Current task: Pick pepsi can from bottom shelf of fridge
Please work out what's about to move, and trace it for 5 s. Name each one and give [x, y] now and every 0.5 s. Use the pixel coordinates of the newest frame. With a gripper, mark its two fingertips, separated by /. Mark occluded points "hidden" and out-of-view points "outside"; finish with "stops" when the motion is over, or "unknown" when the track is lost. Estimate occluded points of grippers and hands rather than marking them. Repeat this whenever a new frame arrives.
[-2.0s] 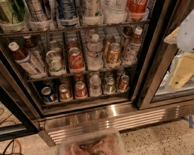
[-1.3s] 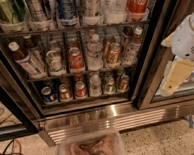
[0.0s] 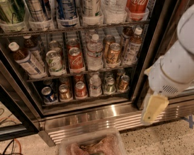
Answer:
robot gripper: [145, 123]/[145, 72] [124, 140]/[127, 91] [111, 148]/[117, 103] [102, 151]/[111, 111] [94, 154]/[105, 119] [84, 154]/[98, 120] [79, 153]/[95, 119] [75, 153]/[92, 120] [66, 148]/[84, 120] [61, 143]/[79, 118] [58, 143]/[76, 118]

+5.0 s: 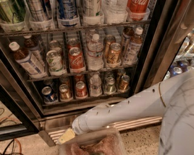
robot gripper: [58, 143]/[76, 118] [49, 129]/[70, 109] [43, 124]/[65, 107] [39, 124]/[63, 106] [34, 122]/[59, 104] [32, 124]/[58, 106] [30, 125]/[57, 107] [36, 120]/[60, 107] [40, 115]/[63, 104] [43, 110]/[64, 101] [42, 108]/[62, 99]

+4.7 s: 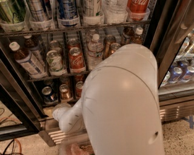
robot gripper: [43, 110]/[64, 101] [42, 108]/[61, 99] [41, 106]/[61, 97] [41, 106]/[61, 97] [41, 105]/[61, 96] [40, 103]/[60, 94] [39, 102]/[58, 92] [38, 101]/[57, 91] [39, 99]/[57, 91] [40, 97]/[57, 90] [41, 97]/[56, 90]

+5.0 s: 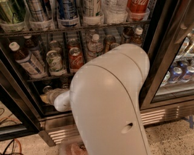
blue pepsi can: [50, 94] [50, 94] [51, 94] [52, 95] [52, 95] [54, 95] [55, 95] [55, 96] [56, 101] [58, 108] [59, 114]
second blue pepsi can: [49, 86] [49, 86] [49, 86] [49, 86] [49, 86] [49, 86] [49, 89] [49, 92] [49, 94] [49, 94] [49, 95]
robot gripper: [41, 97]/[56, 90] [41, 96]/[56, 90] [42, 96]/[57, 91] [43, 96]/[58, 91] [43, 97]/[59, 92] [44, 97]/[60, 92] [44, 97]/[61, 91] [43, 98]/[62, 92] [44, 104]/[63, 98] [45, 110]/[65, 105] [47, 117]/[67, 113]

